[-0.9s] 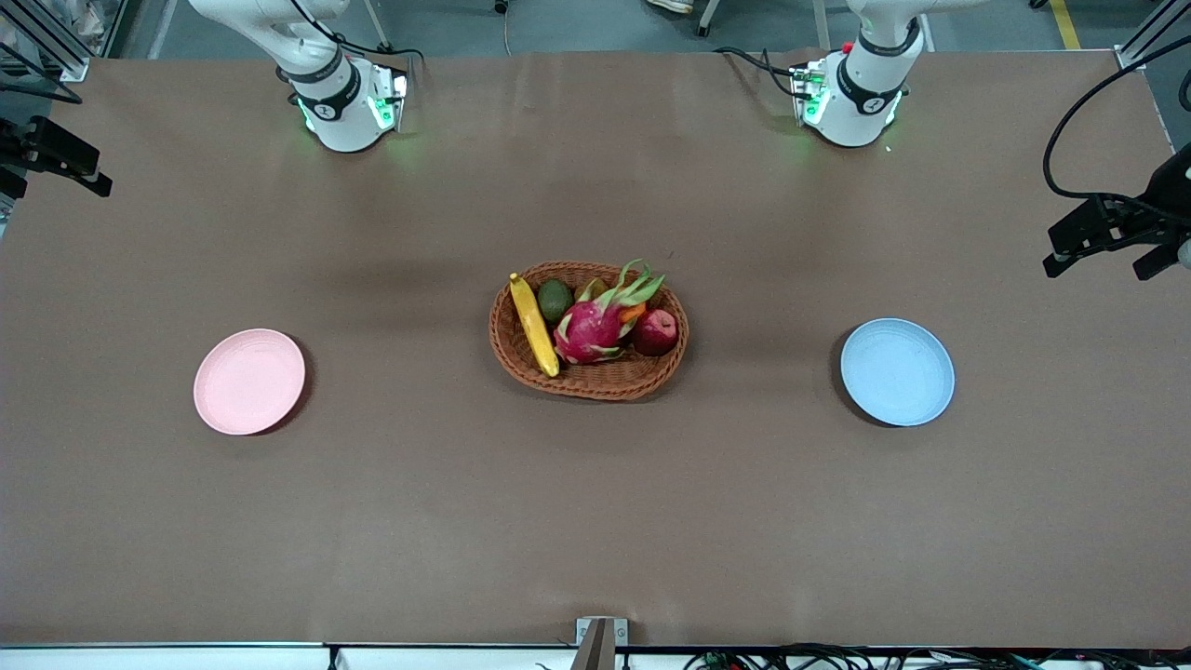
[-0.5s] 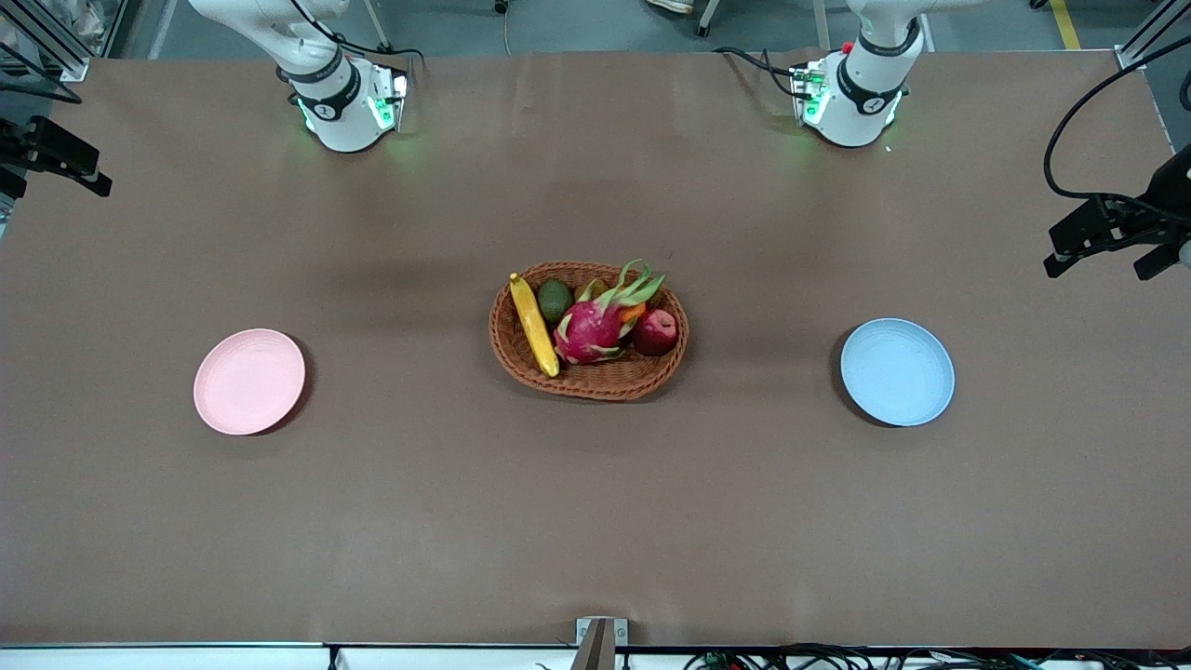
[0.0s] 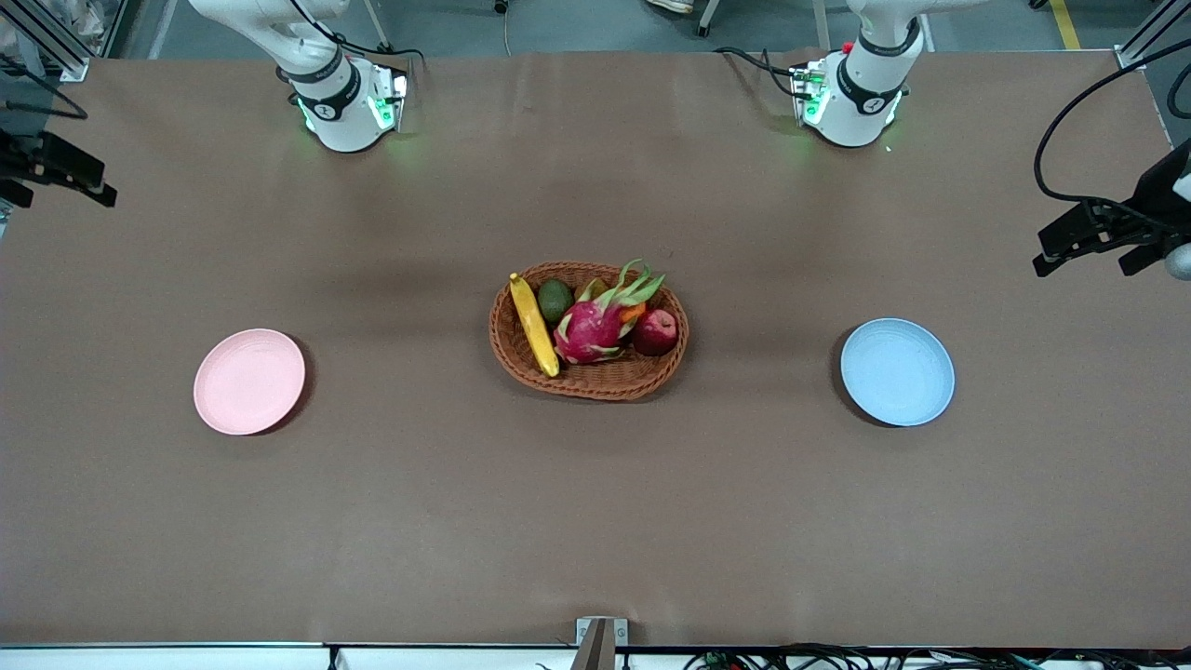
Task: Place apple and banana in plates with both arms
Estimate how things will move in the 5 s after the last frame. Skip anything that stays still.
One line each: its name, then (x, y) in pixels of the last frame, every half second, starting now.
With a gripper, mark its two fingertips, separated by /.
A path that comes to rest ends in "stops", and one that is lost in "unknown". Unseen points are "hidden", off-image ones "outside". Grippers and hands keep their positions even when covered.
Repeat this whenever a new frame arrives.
yellow banana: (532, 326) (532, 326) (532, 326) (532, 326) (532, 326) (532, 326) (532, 326) (532, 326) (529, 327) (471, 328) (320, 370)
red apple: (655, 331) (655, 331) (655, 331) (655, 331) (655, 331) (655, 331) (655, 331) (655, 331) (663, 336) (748, 344) (862, 339)
robot's left gripper: (1039, 270)/(1118, 268) (900, 288)/(964, 275) (750, 339)/(799, 308) (675, 356)/(709, 317) (658, 354)/(687, 315) (649, 346)/(678, 309) (645, 342)/(672, 307) (647, 341)/(667, 313) (650, 348)/(671, 317) (736, 355)/(759, 321) (860, 347)/(889, 319)
robot's right gripper: (35, 202)/(112, 201) (98, 265)/(166, 269) (276, 275)/(335, 290) (412, 278)/(461, 298) (483, 276)/(526, 298) (493, 273)/(530, 291) (501, 273)/(525, 285) (510, 279)/(518, 283) (508, 280)/(515, 283) (444, 274)/(451, 277) (263, 331)/(271, 332)

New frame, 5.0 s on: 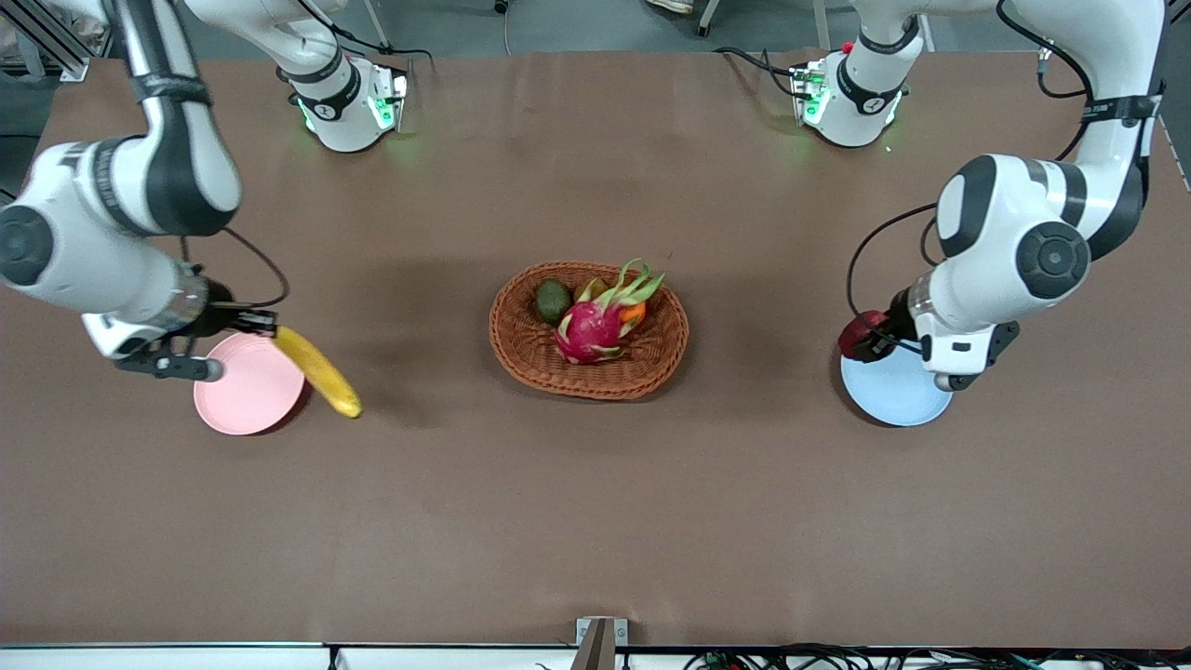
yellow banana: (318, 370) (240, 385) (247, 377) (254, 369) stops
red apple: (863, 339) (891, 346) (898, 348) (904, 350) (898, 343) stops
robot's left gripper: (861, 347)/(890, 319) (886, 355)/(914, 332) (897, 365)/(924, 343) (896, 371)/(930, 345) (924, 363)/(965, 336) (970, 326)/(1024, 305) (1016, 284)/(1087, 279) (1061, 275)/(1144, 273) (1065, 261)/(1151, 264) (1061, 257)/(1145, 258) (1059, 257)/(1141, 256)
robot's right gripper: (261, 331)/(269, 332) (186, 353)/(193, 353) (186, 355)/(197, 355) (139, 358)/(186, 357) (98, 315)/(161, 319) (46, 302)/(117, 307) (67, 287)/(138, 289) (69, 254)/(140, 259) (47, 207)/(121, 212) (43, 194)/(118, 198) (37, 185)/(116, 188)

